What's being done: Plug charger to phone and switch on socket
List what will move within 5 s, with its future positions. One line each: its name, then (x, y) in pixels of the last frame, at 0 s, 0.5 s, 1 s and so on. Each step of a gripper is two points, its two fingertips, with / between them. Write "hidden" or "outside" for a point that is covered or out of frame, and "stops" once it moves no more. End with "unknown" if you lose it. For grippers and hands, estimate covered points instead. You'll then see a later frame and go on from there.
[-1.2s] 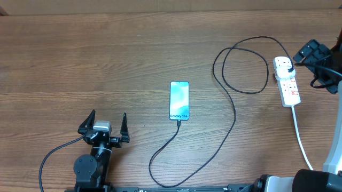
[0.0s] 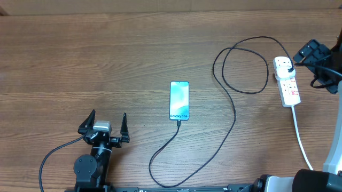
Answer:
robot's right gripper: (300, 57)/(324, 78) (300, 57)/(324, 78) (300, 51)/(324, 72) (288, 39)/(311, 58) (273, 26)/(298, 43) (267, 36)/(290, 50) (262, 52)/(284, 62) (266, 64)/(290, 70) (259, 81)/(283, 84) (254, 94)/(278, 97) (250, 102)/(274, 105)

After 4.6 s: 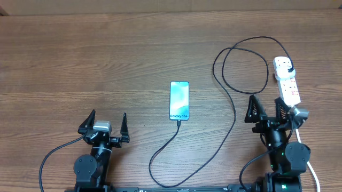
robot's right gripper: (253, 96)/(277, 99) (250, 104)/(274, 106) (248, 106)/(272, 107) (248, 106)/(273, 107) (244, 108)/(272, 106) stops

